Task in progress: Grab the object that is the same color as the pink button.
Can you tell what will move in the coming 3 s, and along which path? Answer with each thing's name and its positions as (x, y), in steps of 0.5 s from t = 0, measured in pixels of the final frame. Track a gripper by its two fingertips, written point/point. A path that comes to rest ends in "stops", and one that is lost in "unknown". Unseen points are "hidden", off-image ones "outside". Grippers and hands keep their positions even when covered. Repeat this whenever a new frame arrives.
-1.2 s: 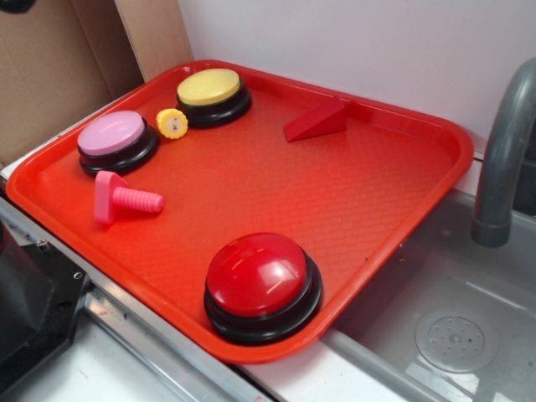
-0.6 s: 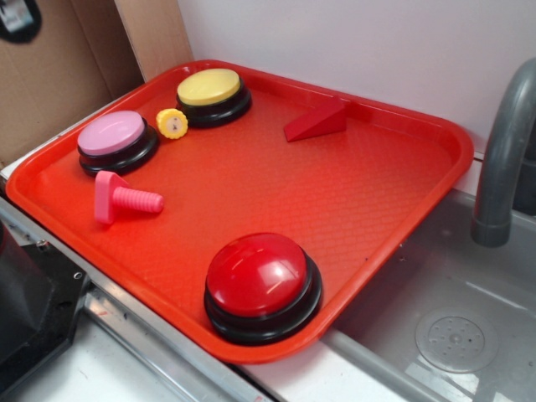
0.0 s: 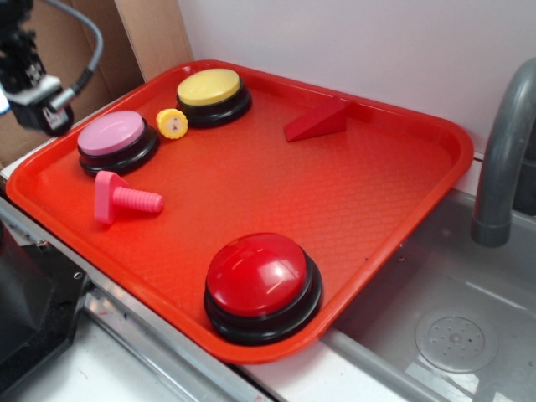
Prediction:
pink toy bolt: (124, 199) (124, 199) (124, 199) (125, 199) (125, 167) (123, 126) (122, 85)
robot's right gripper: (7, 110)/(58, 124) (35, 177)/(86, 195) (78, 201)/(126, 221) (93, 201)/(139, 222) (110, 206)/(137, 216) (98, 184)/(121, 192) (107, 103)/(129, 108)

